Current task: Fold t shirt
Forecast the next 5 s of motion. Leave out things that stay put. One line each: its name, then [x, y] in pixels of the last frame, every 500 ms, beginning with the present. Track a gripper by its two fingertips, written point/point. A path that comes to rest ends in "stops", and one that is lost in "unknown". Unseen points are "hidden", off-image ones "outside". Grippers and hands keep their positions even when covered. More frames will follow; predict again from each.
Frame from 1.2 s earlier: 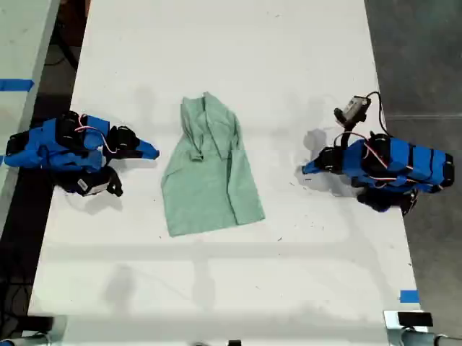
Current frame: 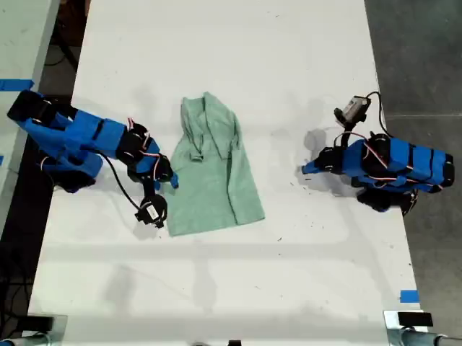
robot's left gripper: [163, 189]/[172, 188] [166, 207]/[176, 206] [168, 204]/[168, 204] [196, 198]/[197, 198] [219, 191]/[228, 191] [218, 184]/[220, 184] [174, 150]/[174, 150] [155, 159]/[155, 159] [158, 146]/[158, 146] stops

